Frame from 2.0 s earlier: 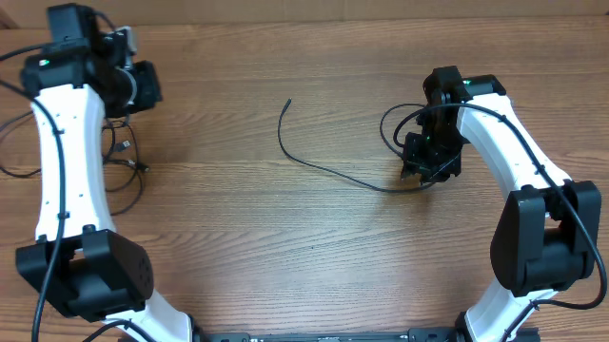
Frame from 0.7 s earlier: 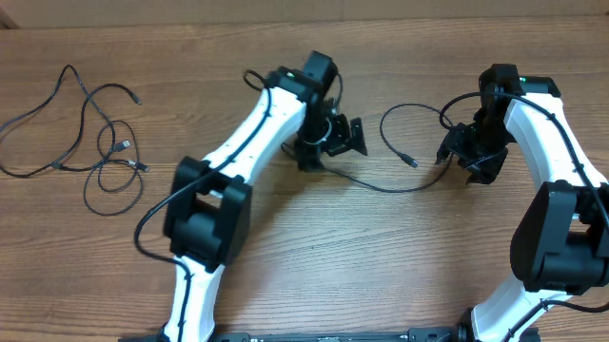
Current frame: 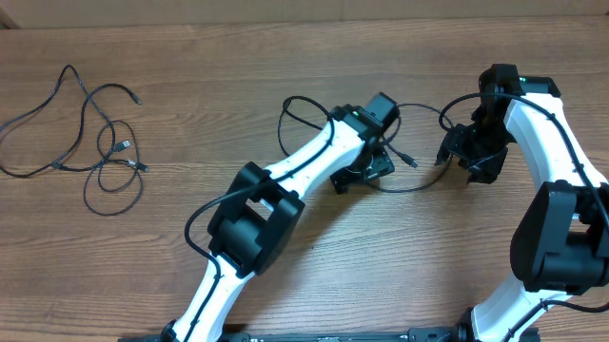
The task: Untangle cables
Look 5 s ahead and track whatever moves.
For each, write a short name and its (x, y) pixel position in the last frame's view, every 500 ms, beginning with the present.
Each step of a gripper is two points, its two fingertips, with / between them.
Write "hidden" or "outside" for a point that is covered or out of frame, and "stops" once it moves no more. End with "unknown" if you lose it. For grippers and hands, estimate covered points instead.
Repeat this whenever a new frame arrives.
black USB cable: (375, 148) (375, 148) (324, 160) (205, 172) (139, 189) (131, 200) (120, 200) (109, 199) stops
robot's left gripper: (348, 188)/(380, 174) (356, 181)/(364, 178) (292, 177)/(292, 177) (124, 135)/(124, 135) outside outside (75, 151)/(102, 126) (165, 124)/(204, 114) (237, 138)/(280, 138) (262, 161)/(296, 163) (266, 158)/(298, 160)

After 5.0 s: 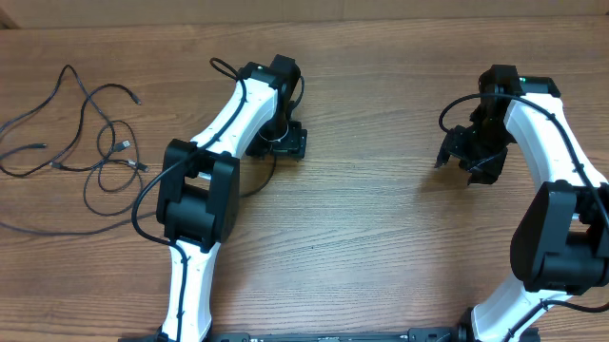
black USB cable: (109, 199) (109, 199) (109, 199) (109, 199) (109, 199) (109, 196) (104, 197) (98, 199) (86, 205) (70, 224) (70, 213)
robot's left gripper: (266, 158)/(298, 160) (261, 148)/(301, 147) (263, 143)/(303, 141) (268, 147)/(296, 146) (275, 149)/(284, 149) (276, 141)/(276, 141) (243, 127)/(243, 127) (212, 135)/(213, 135) (168, 140)/(168, 140) (90, 206)/(91, 206) outside

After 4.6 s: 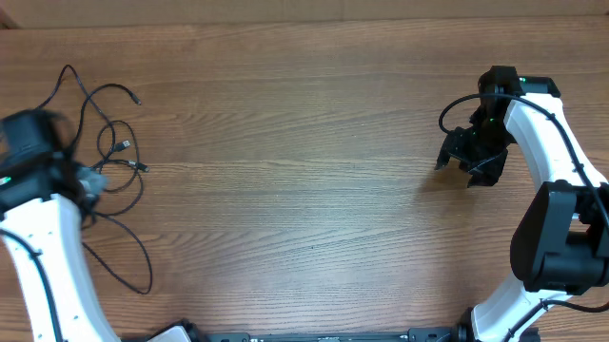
black USB cable: (67, 228) (71, 209) (76, 191) stops
robot's left gripper: (74, 206)/(74, 206) outside outside (82, 151)/(105, 110) (164, 198)/(209, 176) (164, 240)/(212, 223) (145, 238)/(199, 223) (126, 240)/(185, 225) (128, 249)/(186, 233) stops
robot's right gripper: (440, 169)/(468, 182) (440, 169)/(468, 182) (440, 169)/(468, 182) (434, 167)/(468, 182) (375, 169)/(417, 173) (406, 156)/(449, 167) (418, 160)/(463, 169) (431, 164)/(479, 170) (430, 164)/(478, 170) (432, 149)/(481, 154) (444, 150)/(496, 149)

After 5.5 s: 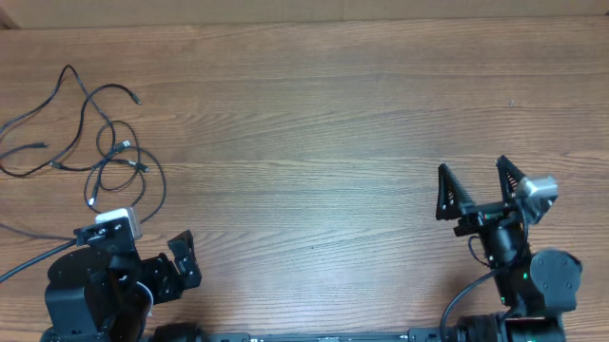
robot's left gripper: (128, 249)/(186, 233) (128, 249)/(186, 233) (128, 249)/(186, 233) (128, 249)/(186, 233) (128, 249)/(186, 233) (128, 249)/(186, 233) (128, 248)/(186, 232) (148, 208)/(200, 201) (154, 193)/(205, 193) (158, 191)/(208, 192) (167, 201)/(214, 200)
robot's right gripper: (444, 166)/(497, 159) (443, 180)/(495, 169) (441, 187)/(492, 176) (430, 194)/(476, 188) stops

